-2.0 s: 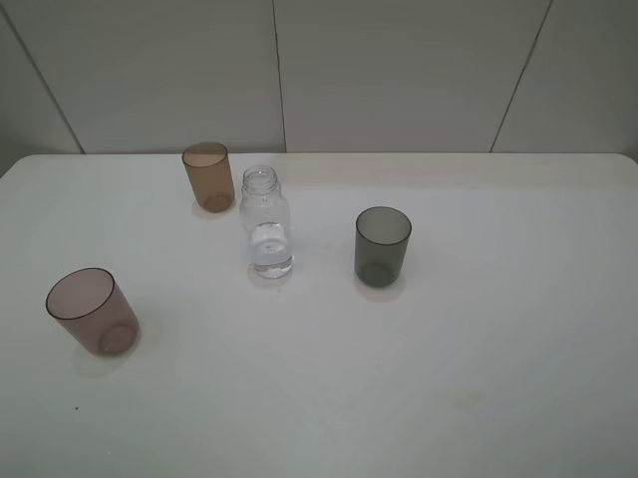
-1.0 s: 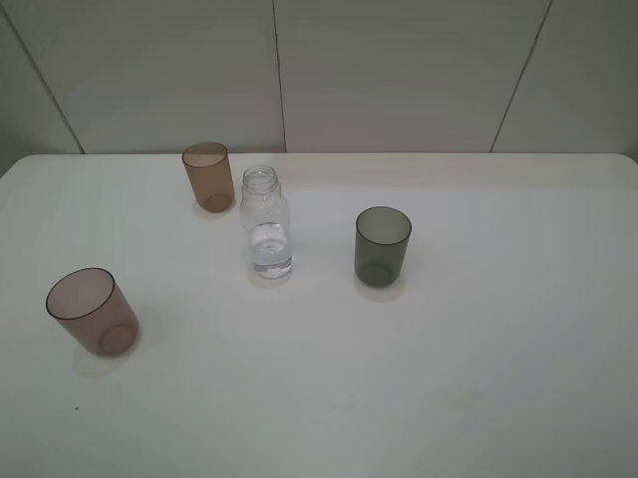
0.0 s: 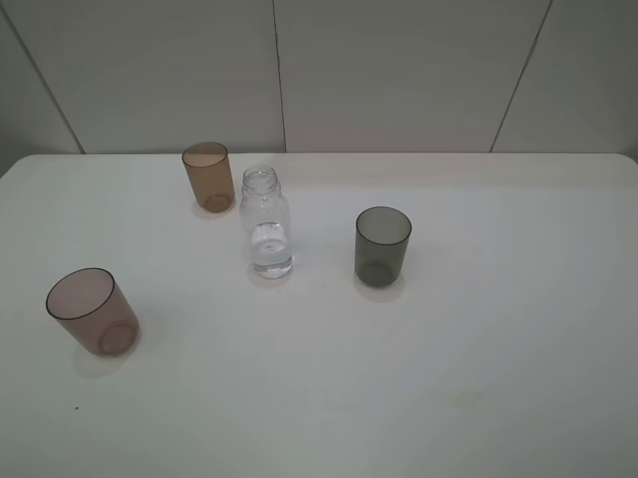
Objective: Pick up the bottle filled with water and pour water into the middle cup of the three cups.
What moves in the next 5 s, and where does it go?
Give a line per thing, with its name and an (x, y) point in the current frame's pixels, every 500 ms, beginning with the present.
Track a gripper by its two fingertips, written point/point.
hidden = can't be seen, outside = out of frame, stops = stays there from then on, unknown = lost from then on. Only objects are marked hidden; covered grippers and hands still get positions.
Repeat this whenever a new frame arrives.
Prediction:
black robot gripper: outside outside (105, 253)/(20, 217) (169, 219)/(76, 192) (260, 255)/(181, 220) (288, 258)/(216, 223) (290, 246)/(217, 216) (290, 238)/(215, 213) (288, 243)/(220, 221) (293, 241)/(226, 221) (303, 234)/(237, 215)

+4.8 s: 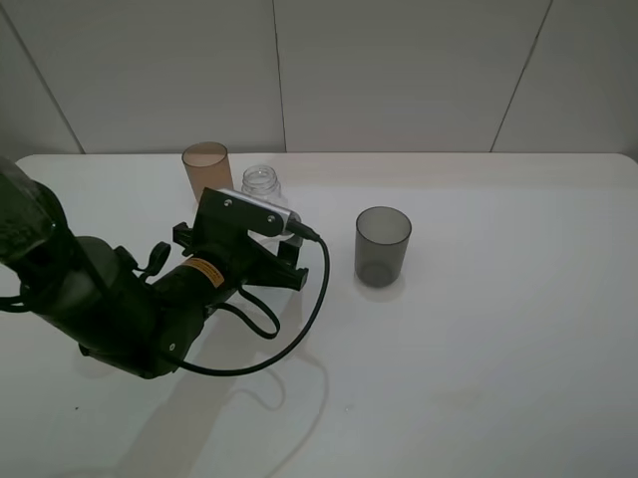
clear plastic bottle: (266, 222) (269, 220) (270, 220) (270, 220) (267, 205) (255, 133) (194, 137) (163, 134) (131, 131) (99, 128) (103, 122)
black robot gripper: (299, 236)/(232, 216) (307, 232)/(242, 214) (302, 219)/(246, 203) (297, 225)/(248, 212) (293, 214)/(247, 203) (289, 147)/(235, 130) (219, 149)/(176, 126) (187, 146)/(152, 119) (154, 143)/(127, 111) (121, 140)/(102, 104) (120, 136)/(107, 99)

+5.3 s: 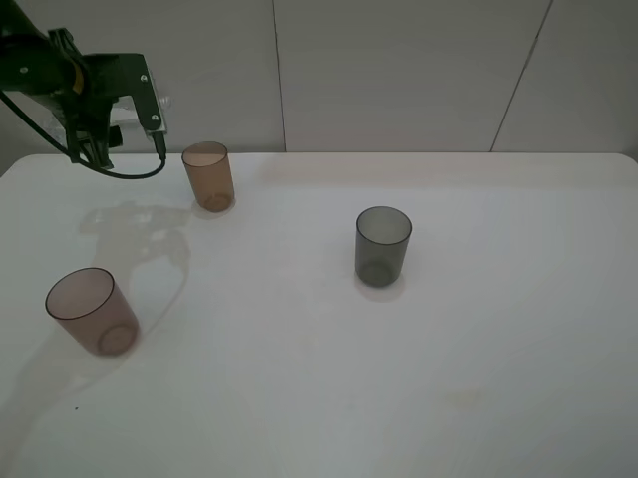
clear plastic bottle: (107, 118) (113, 130) (117, 131) (119, 125) (121, 120) (123, 116) (123, 111) (124, 106) (125, 103) (127, 102) (130, 99)
black robot gripper: (120, 134)/(111, 96) (122, 151)/(120, 108) (122, 154)/(125, 111) (122, 150)/(129, 105) (124, 147)/(133, 101) (124, 144)/(134, 98) (122, 138)/(135, 93) (120, 133)/(137, 88) (120, 130)/(139, 84) (120, 128)/(142, 83) (122, 126)/(145, 81)

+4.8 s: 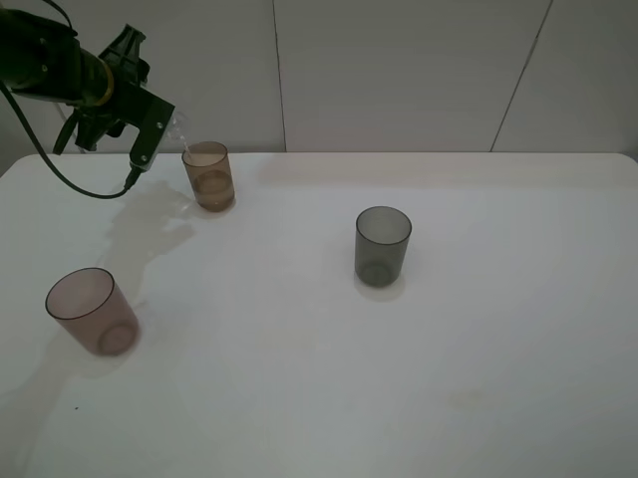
clear plastic bottle: (129, 101) (132, 96) (138, 93) (138, 93) (151, 79) (174, 54) (197, 30) (293, 58) (299, 146) (303, 206) (299, 215)
black robot gripper: (121, 127)/(144, 83) (124, 124)/(148, 79) (126, 121)/(155, 77) (126, 121)/(155, 77) (145, 108)/(160, 66) (180, 86)/(170, 46) (215, 64)/(179, 26) (325, 73)/(273, 51) (331, 163)/(282, 144) (335, 224)/(287, 205) (331, 233)/(283, 213)

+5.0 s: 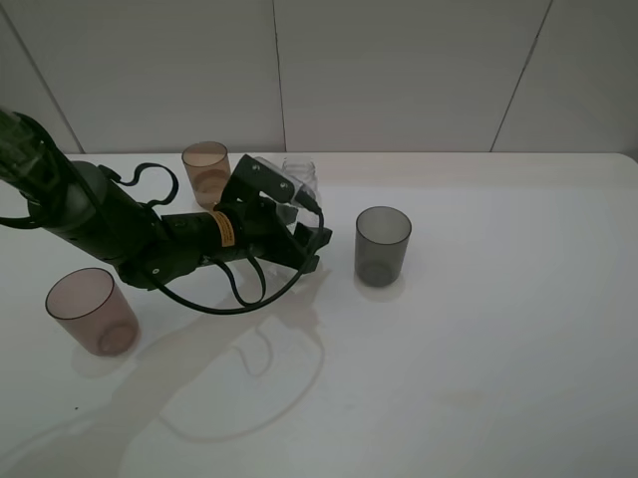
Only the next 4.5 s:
clear plastic bottle: (299, 215) (295, 223) (291, 226) stops
black robot gripper: (331, 233)/(283, 213) (338, 228)/(273, 201) (344, 159)/(266, 131) (276, 102)/(177, 71) outside outside outside outside outside outside

